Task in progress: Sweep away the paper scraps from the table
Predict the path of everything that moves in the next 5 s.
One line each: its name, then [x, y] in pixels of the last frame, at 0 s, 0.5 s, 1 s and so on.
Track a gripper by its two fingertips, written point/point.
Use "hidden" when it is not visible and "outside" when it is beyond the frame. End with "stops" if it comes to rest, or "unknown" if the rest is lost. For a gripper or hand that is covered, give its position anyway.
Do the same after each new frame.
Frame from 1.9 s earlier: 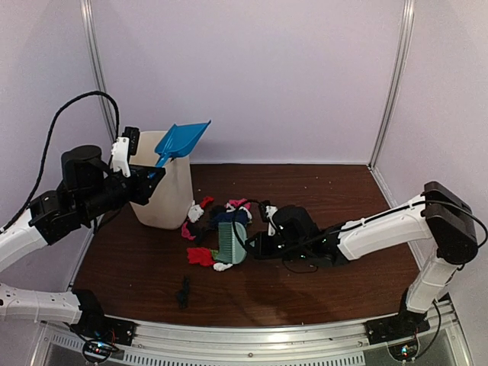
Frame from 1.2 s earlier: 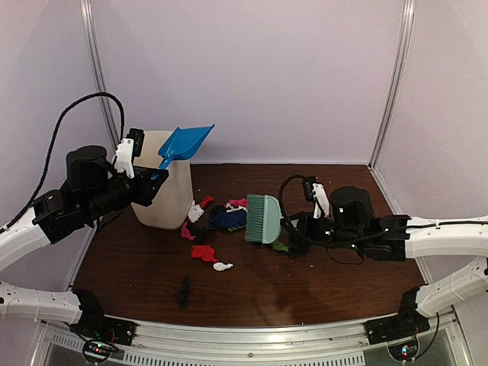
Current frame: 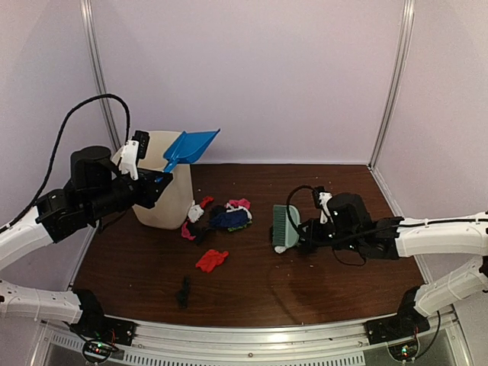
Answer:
blue dustpan: [187, 149] [197, 165] [203, 183] [230, 223] [242, 259] [250, 264] [256, 262] [262, 263] [266, 264] stops
mint green hand brush: [289, 227] [273, 208] [290, 220] [308, 210] [302, 204] [289, 213] [282, 224] [297, 214] [322, 196] [334, 207] [312, 228]
small white scrap: [281, 249] [282, 248] [282, 248] [282, 248] [282, 248] [282, 248] [281, 250] [280, 258] [281, 264] stops
lime green scrap: hidden [290, 238] [294, 242] [296, 239] [296, 237] [296, 241] [293, 249] [292, 255] stops
light blue scrap: hidden [303, 235] [306, 238] [310, 237] [311, 236] [311, 236] [311, 236] hidden [313, 236] [312, 236] [307, 242]
small black scrap: [273, 233] [275, 234] hidden [284, 228] [284, 228] [284, 229] [278, 239] [274, 248] [274, 254] stops
robot's left gripper: [168, 176]/[171, 177] [176, 189]/[179, 189] [183, 204]/[186, 205] [213, 247]/[216, 249] [217, 278]/[219, 281] [223, 275]/[225, 278] [230, 275]/[232, 278] [237, 276]/[239, 278] [239, 278]/[241, 281] stops
robot's right gripper: [299, 229]/[300, 229] [285, 209]/[286, 209] [300, 221]/[301, 221] [336, 204]/[337, 204] [320, 205]/[320, 204] [299, 214]/[299, 213] [294, 224]/[295, 223] [296, 223]/[297, 223] [334, 202]/[335, 202] [343, 212]/[344, 212] [320, 230]/[321, 230]

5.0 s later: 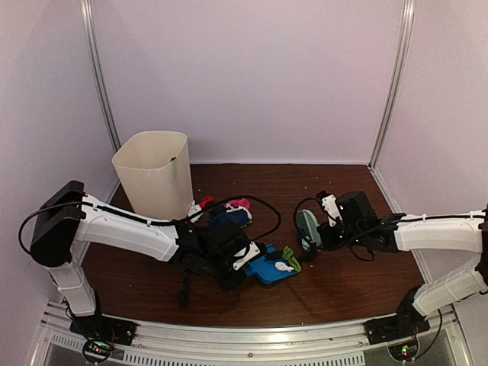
blue dustpan: [268, 265] [267, 265] [266, 265] [266, 265] [266, 265] [266, 265] [264, 264] [261, 263] [259, 260] [256, 255] [249, 238]
mint green hand brush: [310, 230] [298, 232] [287, 235] [302, 225] [320, 231] [313, 243] [296, 247] [290, 249] [288, 247] [284, 242] [277, 222]
small white scrap: [284, 267] [278, 271] [272, 274] [271, 275] [271, 275] [270, 275] [269, 274] [267, 273] [265, 268] [263, 261] [258, 243]
lime green scrap: [291, 259] [283, 262] [275, 266] [273, 267] [273, 267] [273, 267] [271, 266] [269, 265] [267, 261] [265, 254] [254, 237]
light blue scrap: [307, 242] [292, 249] [278, 256] [276, 259] [277, 259] [276, 259] [274, 257] [271, 256] [269, 253] [265, 248] [256, 230]
thin pink scrap: hidden hidden [284, 254] [284, 253] [284, 254] [284, 254] [281, 253] [280, 252] [277, 249] [273, 244] [264, 223]
small black scrap: [274, 255] [267, 254] [260, 253] [258, 253] [258, 253] [258, 253] [257, 252] [255, 251] [251, 250] [248, 247] [240, 231]
long black scrap: [308, 254] [300, 257] [292, 261] [294, 260] [294, 260] [293, 260] [288, 262] [285, 261] [282, 258] [278, 252] [268, 234]
robot's left gripper: [240, 277]/[242, 280] [238, 276]/[241, 279] [238, 277]/[240, 280] [237, 278]/[239, 281] [237, 278]/[239, 281] [237, 278]/[239, 281] [236, 276]/[239, 279] [236, 275]/[238, 278] [235, 274]/[237, 277] [233, 263]/[236, 266] [228, 247]/[230, 250]
robot's right gripper: [318, 230]/[319, 230] [297, 242]/[298, 241] [296, 241]/[297, 241] [312, 221]/[313, 220] [333, 234]/[334, 234] [321, 247]/[322, 247] [304, 251]/[304, 251] [300, 253]/[300, 252] [301, 252]/[302, 252] [298, 247]/[299, 246] [293, 226]/[294, 226]

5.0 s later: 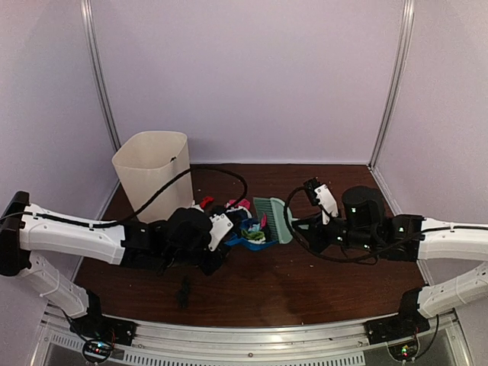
blue dustpan: [249, 236] [240, 218] [232, 197] [226, 167] [221, 157] [215, 145] [200, 138] [181, 139] [169, 138] [162, 135] [159, 127]
mint green hand brush: [276, 220] [272, 200] [268, 175] [267, 144] [278, 131] [288, 134] [296, 159] [303, 176] [303, 181] [304, 184] [306, 186]
small white scrap: [257, 241] [252, 223] [246, 201] [240, 170] [232, 159] [224, 145] [208, 134] [187, 132] [178, 130] hidden hidden
lime green scrap: [253, 235] [241, 217] [232, 195] [224, 166] [217, 157] [209, 146] [194, 137] [174, 137] [160, 136] [153, 139] hidden
light blue scrap: [255, 228] [246, 208] [239, 186] [231, 156] [221, 146] [211, 134] [195, 126] [175, 129] [161, 130] [152, 135] [146, 137]
thin pink scrap: [263, 221] [256, 202] [247, 178] [239, 147] [230, 138] [220, 126] [204, 119] [183, 121] [168, 123] [157, 126] [149, 128]
long black scrap: [267, 233] [259, 215] [250, 192] [244, 161] [236, 149] [227, 135] [211, 126] [190, 126] [174, 127] [162, 143] [156, 164]
robot's left gripper: [226, 246]/[229, 249] [218, 231]/[221, 234] [210, 212]/[213, 214] [203, 187]/[206, 189] [195, 179]/[199, 182] [191, 173]/[194, 175] [179, 163]/[183, 164] [166, 160]/[169, 161] [154, 158]/[157, 158] [151, 157]/[153, 156] [152, 152]/[155, 151]
robot's right gripper: [293, 225]/[294, 225] [290, 207]/[291, 206] [287, 184]/[287, 183] [287, 156]/[288, 155] [288, 144]/[289, 144] [307, 145]/[308, 145] [310, 171]/[310, 170] [317, 188]/[318, 188] [317, 192]/[318, 192] [318, 197]/[319, 197] [319, 198]/[320, 198]

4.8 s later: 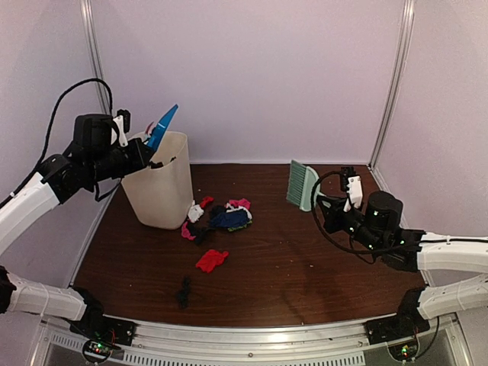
blue dustpan: [160, 130] [157, 122] [154, 113] [156, 110] [163, 122] [170, 132] [187, 142] [217, 161] [234, 209] [247, 257] [251, 268]
mint green hand brush: [306, 187] [307, 186] [306, 187] [262, 190] [242, 189] [261, 211] [302, 216] [297, 189] [311, 190] [300, 210] [292, 216]
large navy scrap: [230, 219] [230, 219] [230, 219] [230, 219] [230, 219] [245, 229] [284, 245] stops
crumpled pink scrap: [239, 204] [239, 204] [239, 204] [239, 204] [239, 204] [252, 212] [290, 225] [291, 226] [291, 226] [290, 227] [288, 232]
long white scrap: [241, 211] [241, 211] [241, 211] [241, 211] [241, 211] hidden [300, 240] [300, 239] [300, 239] [300, 239] [303, 242]
olive green scrap: [238, 226] [238, 226] [238, 226] [238, 226] [238, 226] [249, 235] [287, 253] stops
lumpy black scrap: [218, 212] [218, 212] [218, 212] [218, 212] [218, 212] [229, 218] [235, 223] stops
robot's left gripper: [150, 153]/[153, 152] [150, 146]/[152, 144] [149, 136]/[150, 134] [149, 136]/[151, 134] [151, 152]/[153, 151] [157, 160]/[159, 159] [173, 170]/[175, 170] [196, 184]/[199, 184] [212, 230]/[215, 232] [224, 266]/[226, 268] [224, 279]/[226, 282]
robot's right gripper: [319, 198]/[320, 197] [321, 196]/[322, 196] [321, 198]/[321, 198] [281, 197]/[281, 197] [247, 183]/[248, 183] [272, 212]/[273, 212] [315, 215]/[315, 215] [308, 191]/[309, 191] [320, 194]/[321, 194] [310, 212]/[311, 212] [303, 218]/[303, 218]

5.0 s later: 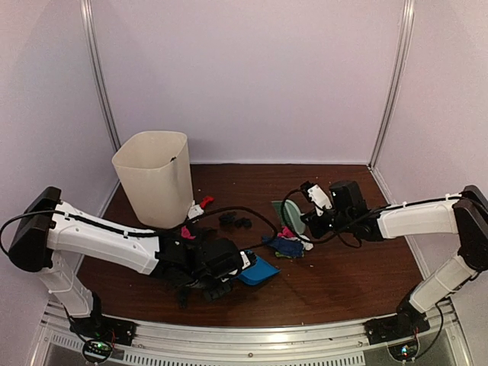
blue dustpan: [252, 268] [255, 266] [262, 268] [268, 270] stops
mint green hand brush: [291, 217] [280, 223] [274, 224] [293, 204] [313, 218] [292, 239] [287, 247] [297, 217] [263, 231] [263, 234] [285, 226]
large navy scrap: [284, 246] [282, 252] [279, 260] [280, 262] [279, 263] [277, 266] [277, 267] [277, 265] [277, 265] [277, 265] [286, 263]
crumpled pink scrap: [287, 233] [275, 241] [270, 251] [271, 251] [269, 251] [261, 255] [255, 256] [255, 257] [255, 258] [262, 258] [276, 254]
long white scrap: [303, 242] [300, 241] [298, 242] [295, 243] [292, 244] [275, 248] [264, 254] [265, 255] [266, 255] [276, 252] [293, 249]
olive green scrap: [287, 254] [284, 261] [286, 268] [289, 270] [289, 271] [288, 274] [289, 274] [290, 274] [290, 274] [290, 274] [296, 273]
robot's left gripper: [224, 279]/[226, 282] [224, 280]/[225, 283] [229, 281]/[230, 283] [234, 282]/[234, 285] stops
robot's right gripper: [303, 218]/[303, 218] [294, 223]/[295, 222] [289, 226]/[289, 226] [312, 201]/[313, 201] [324, 220]/[325, 220] [302, 242]/[303, 241] [297, 251]/[298, 251] [310, 222]/[310, 222] [273, 229]/[274, 229] [273, 238]/[274, 237] [304, 234]/[305, 233]

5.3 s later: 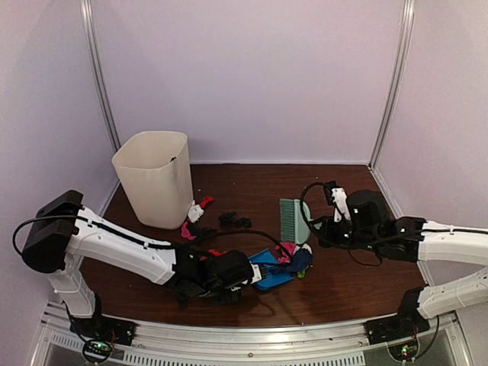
blue dustpan: [268, 270] [268, 269] [271, 268] [275, 268] [277, 269] [278, 269] [277, 269] [274, 265] [270, 249] [266, 228] [263, 209]
mint green hand brush: [297, 221] [314, 221] [304, 235] [294, 239] [307, 224] [311, 241] [300, 249] [292, 246] [295, 230] [300, 205] [304, 182]
large navy scrap: [294, 262] [294, 262] [289, 265] [284, 269] [286, 268] [286, 268] [283, 265] [278, 257] [275, 242] [273, 219] [271, 198]
crumpled pink scrap: [286, 251] [286, 250] [277, 254] [266, 259] [265, 261] [265, 261] [263, 260] [259, 256] [253, 242] [249, 223] [245, 205]
long white scrap: [303, 249] [303, 249] [291, 254] [278, 259] [278, 259] [278, 259] hidden hidden hidden hidden [263, 191]
olive green scrap: [301, 272] [301, 272] [303, 273] [304, 273] [305, 268] [304, 269] [292, 270] [280, 267] [278, 251] [278, 228] [278, 208]
robot's left gripper: [234, 282]/[235, 284] [234, 280]/[235, 283] [238, 279]/[239, 282] [240, 279]/[241, 281] [242, 280]/[242, 283] [242, 281]/[243, 284] [243, 280]/[244, 283] [241, 277]/[242, 280] [237, 265]/[238, 268] [233, 247]/[234, 250] [228, 228]/[230, 231]
robot's right gripper: [311, 224]/[312, 224] [329, 221]/[330, 221] [309, 244]/[310, 244] [295, 250]/[296, 249] [314, 230]/[314, 230] [330, 247]/[331, 247] [306, 255]/[307, 254] [303, 252]/[304, 252] [306, 240]/[307, 240] [308, 220]/[309, 219] [322, 192]/[323, 192]

